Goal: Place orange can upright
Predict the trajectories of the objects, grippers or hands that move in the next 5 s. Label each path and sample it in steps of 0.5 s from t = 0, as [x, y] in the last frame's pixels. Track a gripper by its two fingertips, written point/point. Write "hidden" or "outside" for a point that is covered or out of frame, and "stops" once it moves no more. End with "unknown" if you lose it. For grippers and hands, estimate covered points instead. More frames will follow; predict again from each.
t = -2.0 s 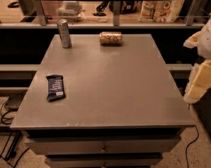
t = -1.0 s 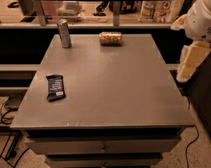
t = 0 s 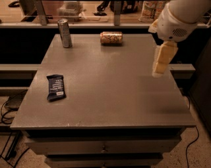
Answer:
robot gripper: [156, 75]/[150, 30] [139, 64]/[133, 23] [131, 60]/[127, 22] [127, 59]/[125, 24] [124, 55]/[124, 24] [123, 56]/[123, 24] [122, 56]/[121, 26] [123, 55]/[121, 24] [122, 56]/[119, 26] [121, 56]/[116, 26] [120, 55]/[114, 26]

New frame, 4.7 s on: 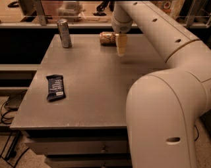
orange can: [111, 38] [111, 38] [111, 38] [111, 38] [111, 38] [111, 38] [111, 38] [112, 40] [114, 41] [115, 38] [118, 32]
robot gripper: [121, 55]/[115, 26] [120, 56]/[114, 26] [119, 55]/[112, 26] [118, 54]/[110, 26] [117, 54]/[108, 26] [117, 56]/[107, 27] [116, 56]/[107, 28] [114, 54]/[107, 33] [112, 49]/[107, 36] [111, 45]/[108, 33] [113, 40]/[110, 27]

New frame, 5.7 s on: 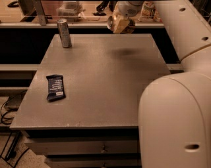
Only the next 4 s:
orange can: [121, 25] [120, 27] [122, 30] [123, 30] [124, 31] [125, 33] [124, 38] [122, 43] [119, 49]
robot gripper: [116, 32]/[113, 18] [115, 34]/[113, 20] [117, 36]/[114, 21] [118, 36]/[115, 21] [119, 36]/[117, 21] [118, 36]/[119, 22] [118, 40]/[119, 27] [116, 44]/[118, 32] [113, 49]/[116, 37]

